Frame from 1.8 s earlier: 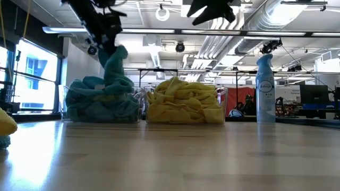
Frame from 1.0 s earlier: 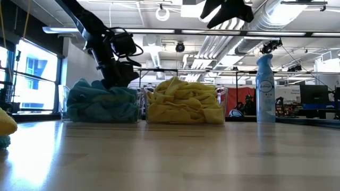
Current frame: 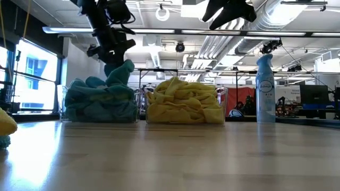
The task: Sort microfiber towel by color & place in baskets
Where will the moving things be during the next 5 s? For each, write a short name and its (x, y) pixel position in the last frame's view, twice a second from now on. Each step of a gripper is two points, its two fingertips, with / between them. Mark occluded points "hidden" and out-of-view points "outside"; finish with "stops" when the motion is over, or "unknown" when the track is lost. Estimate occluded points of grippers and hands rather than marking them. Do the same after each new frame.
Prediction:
teal microfiber towel: (118, 78) (117, 80) (117, 82) (117, 89) (117, 95) (117, 90) stops
robot's left gripper: (118, 71)/(123, 71) (107, 87)/(111, 87) (109, 73)/(112, 71) (116, 79)/(120, 78) (118, 106)/(122, 105) (119, 80)/(124, 77) (110, 58)/(115, 53) (98, 48)/(106, 42) (36, 25)/(51, 21) outside outside
robot's right gripper: (203, 32)/(210, 39) (204, 32)/(210, 39) (204, 32)/(210, 39) (203, 32)/(210, 39) (203, 32)/(210, 39) (210, 46)/(217, 51) (213, 76)/(218, 77) (250, 87)/(252, 91) (259, 82)/(260, 87) (260, 82)/(260, 87) (257, 83)/(257, 88)

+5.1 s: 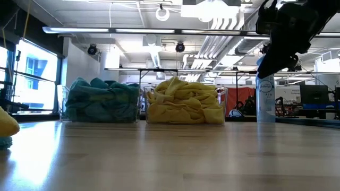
yellow microfiber towel: (6, 123) (44, 92) (134, 51) (160, 46) (176, 58) (179, 71) (181, 82) (186, 90) (186, 88) (186, 86) (186, 84)
teal microfiber towel: (5, 142) (6, 140) (6, 136) stops
robot's left gripper: outside (49, 4)/(49, 3) outside outside (191, 21)/(191, 21) (186, 42)/(186, 42) (179, 65)/(179, 65) (178, 101)/(178, 101) (180, 89)/(180, 89) (180, 80)/(184, 76) (172, 69)/(177, 67)
robot's right gripper: (257, 83)/(257, 88) (257, 83)/(257, 88) (256, 83)/(256, 87) (250, 83)/(253, 88) (247, 82)/(251, 87) (247, 83)/(252, 87) (248, 83)/(253, 88) (248, 83)/(253, 88) (248, 84)/(253, 88) (250, 85)/(254, 89) (252, 87)/(257, 91)

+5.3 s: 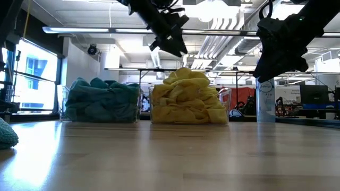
yellow microfiber towel: (186, 84) (188, 93) (187, 92) (185, 90) stops
teal microfiber towel: (6, 135) (6, 135) (6, 135) (6, 135) (6, 135) (6, 135) (7, 134) (38, 109) (93, 68) (108, 64) (99, 82)
robot's left gripper: (180, 56)/(185, 54) (186, 99)/(191, 98) (185, 87)/(190, 85) (177, 52)/(183, 48) (145, 56)/(154, 52) outside outside outside (112, 29)/(112, 29) (99, 51)/(99, 51) (102, 83)/(102, 83)
robot's right gripper: (253, 87)/(257, 91) (253, 87)/(257, 91) (253, 88)/(258, 92) (256, 90)/(260, 93) (258, 91)/(261, 94) (264, 96)/(267, 97) (264, 96)/(267, 97) (262, 95)/(265, 96) (257, 92)/(261, 93) (254, 93)/(260, 95) (253, 94)/(259, 96)

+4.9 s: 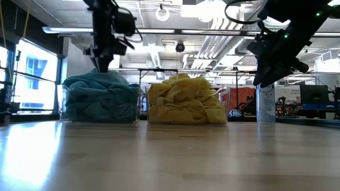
teal microfiber towel: (117, 90) (123, 93) (123, 92) (123, 92) (122, 91) (124, 91) stops
teal microfiber towel: (97, 81) (104, 89) (104, 84) (103, 81) (102, 89) (103, 83) stops
clear basket of teal towels: (100, 105) (105, 105) stops
robot's left gripper: (102, 76)/(102, 76) (112, 96)/(112, 96) (112, 87)/(116, 87) (103, 59)/(108, 59) (95, 102)/(101, 101) (103, 78)/(108, 76) (114, 81)/(119, 80) (116, 103)/(121, 103) (115, 64)/(120, 62) (131, 51)/(131, 50) (117, 41)/(117, 41)
robot's right gripper: (253, 94)/(259, 96) (253, 94)/(259, 96) (253, 95)/(260, 96) (254, 96)/(260, 98) (254, 97)/(260, 98) (251, 95)/(257, 97) (251, 95)/(257, 97) (251, 94)/(257, 97) (251, 95)/(257, 97) (261, 101)/(265, 102) (260, 101)/(265, 102)

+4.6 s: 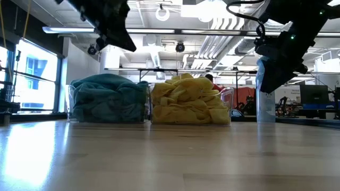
robot's left gripper: (135, 50)/(135, 50) (109, 47)/(109, 47) (91, 39)/(91, 39) (81, 37)/(81, 37) (80, 40)/(80, 40) stops
robot's right gripper: (261, 101)/(265, 102) (260, 101)/(265, 102) (259, 100)/(264, 101) (256, 99)/(261, 100) (256, 99)/(261, 100) (259, 100)/(260, 100) (260, 96)/(260, 96) (277, 52)/(277, 52) (276, 56)/(276, 56) (275, 53)/(275, 53) (275, 57)/(275, 57)

